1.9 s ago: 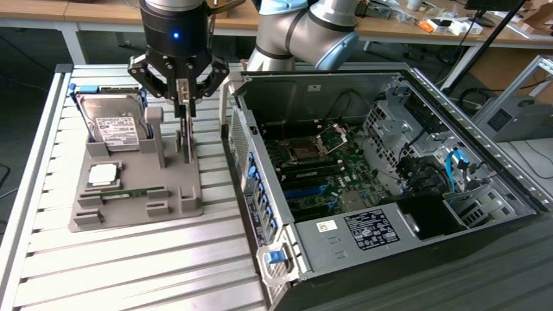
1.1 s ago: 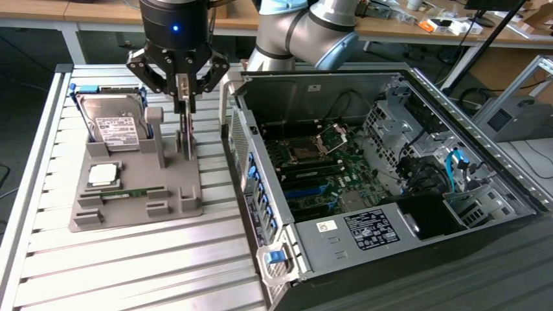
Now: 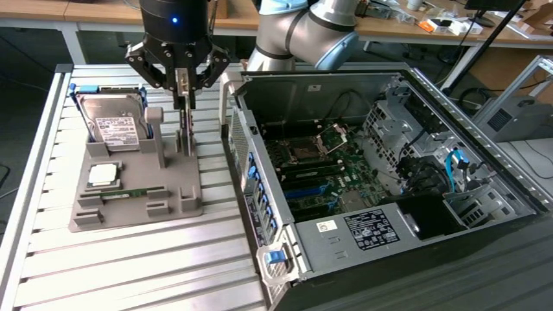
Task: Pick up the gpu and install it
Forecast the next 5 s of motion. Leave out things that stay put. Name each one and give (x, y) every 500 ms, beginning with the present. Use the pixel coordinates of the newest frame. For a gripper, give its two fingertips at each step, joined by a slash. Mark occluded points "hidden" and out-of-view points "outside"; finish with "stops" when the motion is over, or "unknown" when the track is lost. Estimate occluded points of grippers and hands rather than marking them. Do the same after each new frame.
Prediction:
graphics card: (185, 111) (185, 109) (185, 106) (184, 104) (184, 102) (184, 100) (184, 98) (184, 96) (184, 94) (184, 92) (183, 89)
black two-finger gripper: (177, 109)/(193, 108) (177, 106)/(192, 106) (176, 104)/(192, 104) (176, 102)/(192, 101) (176, 100)/(192, 99) (176, 98)/(192, 97) (176, 96)/(192, 96) (175, 95)/(192, 94) (175, 92)/(192, 92) (175, 90)/(192, 90) (175, 88)/(192, 87)

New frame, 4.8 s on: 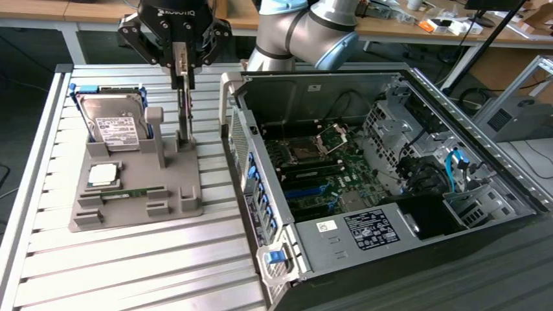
graphics card: (183, 90) (183, 87) (183, 84) (182, 82) (182, 79) (182, 76) (182, 73) (182, 72) (182, 70) (181, 67) (181, 65)
black two-finger gripper: (175, 89)/(192, 88) (175, 86)/(191, 86) (175, 84)/(191, 83) (175, 82)/(191, 81) (174, 79)/(191, 79) (173, 76)/(191, 76) (173, 74)/(191, 74) (173, 73)/(191, 73) (173, 70)/(191, 70) stops

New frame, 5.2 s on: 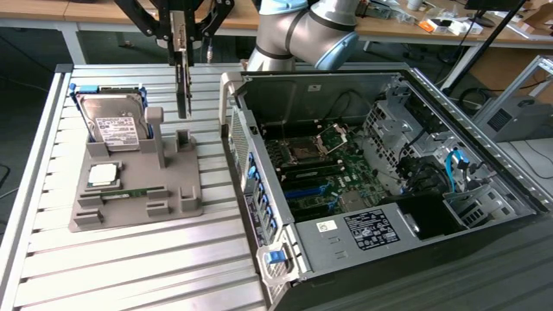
graphics card: (181, 64) (182, 64) (183, 64) (184, 64) (187, 65) (188, 65) (190, 65) (193, 65) (195, 65) (197, 65) (200, 66)
black two-finger gripper: (173, 66)/(190, 66) (173, 66)/(191, 66) (174, 66)/(192, 66) (175, 66)/(194, 66) (177, 66)/(195, 66) (179, 66)/(197, 66) (181, 67)/(199, 67) (183, 67)/(201, 67) (185, 67)/(203, 67) stops

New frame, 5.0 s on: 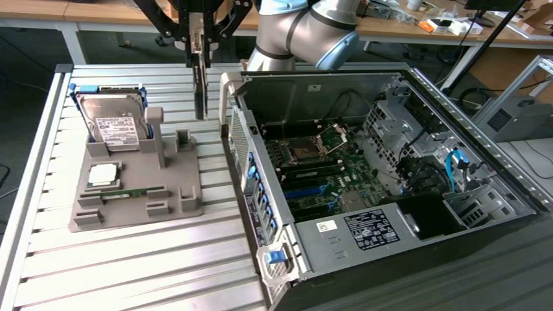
graphics card: (200, 66) (201, 66) (203, 66) (205, 66) (206, 67) (208, 67) (210, 67) (211, 67) (213, 67) (215, 67) (221, 69)
black two-finger gripper: (189, 67)/(207, 67) (191, 67)/(209, 67) (193, 67)/(212, 67) (195, 68)/(214, 68) (197, 68)/(215, 68) (199, 68)/(217, 68) (200, 68)/(218, 68) (202, 68)/(220, 68) (203, 68)/(221, 68) (205, 69)/(223, 68) (211, 70)/(228, 69)

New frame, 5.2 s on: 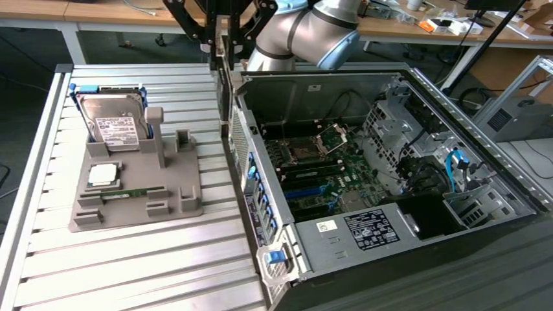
graphics card: (224, 69) (228, 70) (232, 71) (235, 71) stops
black two-finger gripper: (213, 70)/(231, 70) (217, 71)/(234, 71) (221, 71)/(239, 71) (224, 71)/(241, 71) stops

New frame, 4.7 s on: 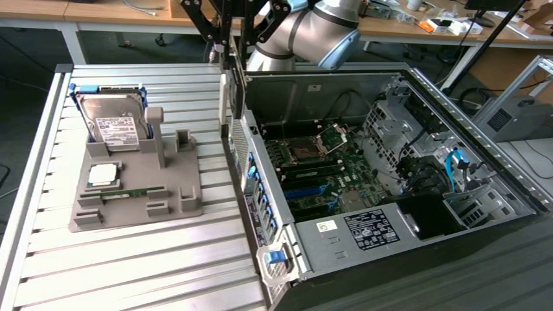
graphics card: (237, 71) (238, 72) (240, 73) (241, 73) (245, 75) (248, 77) (252, 78) (254, 78) (257, 78) (259, 79) (262, 79)
black two-finger gripper: (226, 69)/(243, 69) (228, 70)/(244, 70) (229, 71)/(246, 70) (231, 72)/(247, 71) (235, 72)/(251, 72) (239, 73)/(256, 73) (243, 74)/(259, 73) (245, 74)/(261, 73) (247, 75)/(264, 74) (251, 75)/(266, 74) (253, 75)/(269, 74)

